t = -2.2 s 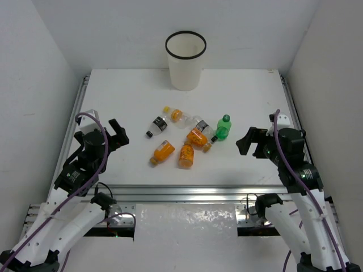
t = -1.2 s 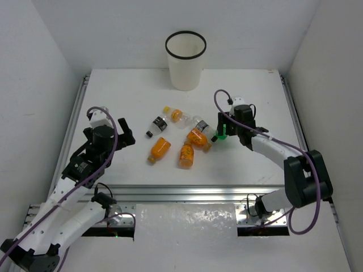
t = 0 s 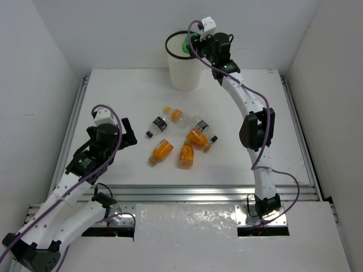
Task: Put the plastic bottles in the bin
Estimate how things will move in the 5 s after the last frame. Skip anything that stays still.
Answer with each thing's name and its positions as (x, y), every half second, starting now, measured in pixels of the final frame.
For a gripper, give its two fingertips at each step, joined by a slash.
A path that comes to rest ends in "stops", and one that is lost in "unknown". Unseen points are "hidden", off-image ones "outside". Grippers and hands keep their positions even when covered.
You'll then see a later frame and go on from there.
clear bottle with black label: (203, 128) (203, 128) (203, 128) (204, 128) (209, 120) (195, 115) (188, 72) (183, 33) hidden hidden hidden
orange juice bottle: (199, 139) (199, 139) (197, 140) (195, 142) (192, 147) (193, 146) (197, 144) (202, 141) (207, 141) stops
orange patterned bottle: (187, 155) (187, 155) (186, 156) (185, 157) (181, 158) stops
robot's left gripper: (109, 137)/(131, 132) (110, 137)/(131, 132) (110, 137)/(131, 131) (111, 137)/(132, 132) (130, 131)/(149, 129) (185, 118)/(195, 124) (193, 99)/(198, 101) (174, 25)/(183, 24) (168, 32)/(185, 30) (149, 70)/(168, 66) (166, 135)/(181, 136)
robot's right gripper: (188, 43)/(198, 39) (193, 45)/(212, 35) (206, 123)/(219, 117) (204, 134)/(214, 129) (210, 129)/(218, 126) (196, 129)/(200, 124) (197, 132)/(208, 123) (217, 142)/(234, 140) (214, 155)/(230, 154) (203, 145)/(217, 142) (204, 143)/(210, 140)

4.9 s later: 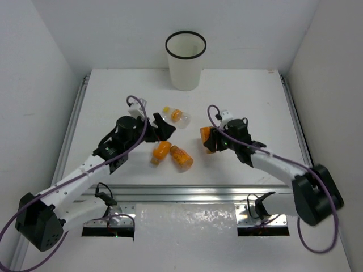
orange juice bottle: (208, 139) (200, 145) (198, 124) (189, 71) (181, 47) (190, 52) stops
orange patterned bottle: (181, 157) (181, 157) (181, 157) (181, 157) (181, 157) (181, 157) (188, 153) (194, 149) (194, 126) (192, 93) (182, 51)
robot's left gripper: (159, 128)/(174, 128) (190, 138)/(198, 146) (198, 133)/(203, 137) (172, 42)/(183, 40) (168, 42)/(185, 40) (152, 43)/(173, 38) (134, 121)/(152, 117) (167, 142)/(179, 145) (193, 140)/(198, 144) (187, 95)/(196, 95) (167, 37)/(177, 33)
robot's right gripper: (205, 143)/(212, 140) (199, 151)/(202, 144) (198, 158)/(203, 142) (223, 143)/(242, 141) (224, 146)/(244, 145) (189, 152)/(203, 144) (180, 164)/(190, 157) (196, 152)/(204, 147) (193, 160)/(198, 151) (208, 143)/(226, 138) (217, 152)/(235, 150)

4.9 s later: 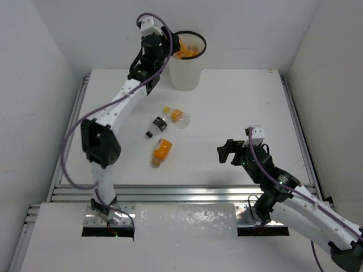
orange patterned bottle: (181, 49) (183, 55) stops
orange juice bottle: (162, 151) (161, 151) (161, 151) (162, 152) (177, 159) (187, 155) (190, 156) (180, 100) (176, 44) (186, 53) (188, 54)
robot's left gripper: (167, 41)/(176, 37) (166, 35)/(184, 31) (120, 77)/(140, 68) (112, 137)/(132, 129) (127, 137)/(145, 133) (179, 153)/(187, 158) (191, 153)/(195, 156) (176, 103)/(187, 102) (165, 35)/(177, 32) (170, 32)/(189, 30) (122, 88)/(142, 83)
robot's right gripper: (218, 148)/(238, 147) (210, 160)/(228, 157) (179, 149)/(197, 149) (150, 154)/(167, 154) (171, 160)/(179, 157) (185, 164)/(190, 152) (187, 168)/(191, 155) (204, 146)/(223, 134) (218, 146)/(239, 141) (209, 151)/(228, 144) (176, 121)/(189, 110)

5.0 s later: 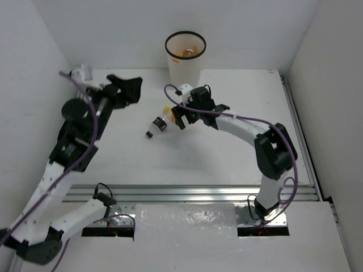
clear bottle with yellow cap: (177, 117) (178, 114) (190, 117) (191, 127) (194, 109) (170, 39) (168, 44) (174, 44) (176, 44) (175, 47) (179, 44)
robot's left gripper: (124, 82)/(144, 77) (127, 129)/(146, 127) (155, 128)/(168, 130) (187, 127)/(194, 132) (192, 104)/(198, 105) (160, 28)/(168, 24) (162, 27)/(175, 22) (167, 19)/(172, 18) (167, 20)/(170, 18) (158, 30)/(173, 24) (150, 23)/(169, 16)
robot's right gripper: (177, 122)/(191, 112) (181, 120)/(187, 113) (194, 122)/(204, 116) (188, 145)/(195, 134) (196, 138)/(212, 128) (221, 143)/(241, 143) (215, 149)/(233, 147) (210, 153)/(228, 150) (208, 152)/(226, 150) (206, 157)/(224, 154) (203, 161)/(220, 157)

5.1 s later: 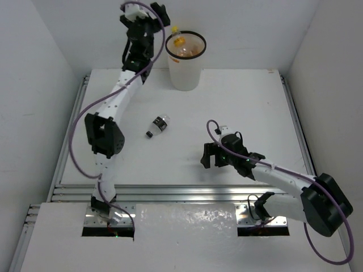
small clear bottle with black label: (158, 125) (158, 125) (159, 124) hidden hidden hidden (193, 30) (194, 45) (192, 47) stops
robot's left gripper: (142, 13)/(163, 5) (117, 90)/(136, 80) (93, 133)/(113, 123) (95, 138)/(115, 129) (100, 136)/(121, 129) (101, 136)/(122, 129) (101, 136)/(122, 129) (103, 137)/(123, 130) (105, 137)/(126, 130) (95, 138)/(115, 129) (96, 137)/(116, 128)
robot's right gripper: (201, 160)/(218, 157) (175, 128)/(193, 126) (148, 129)/(166, 132) (166, 125)/(172, 125) (189, 75)/(195, 73) (188, 50)/(194, 47) (190, 39)/(196, 37) (187, 43)/(205, 37) (194, 39)/(213, 34) (223, 115)/(244, 110) (232, 147)/(252, 145)

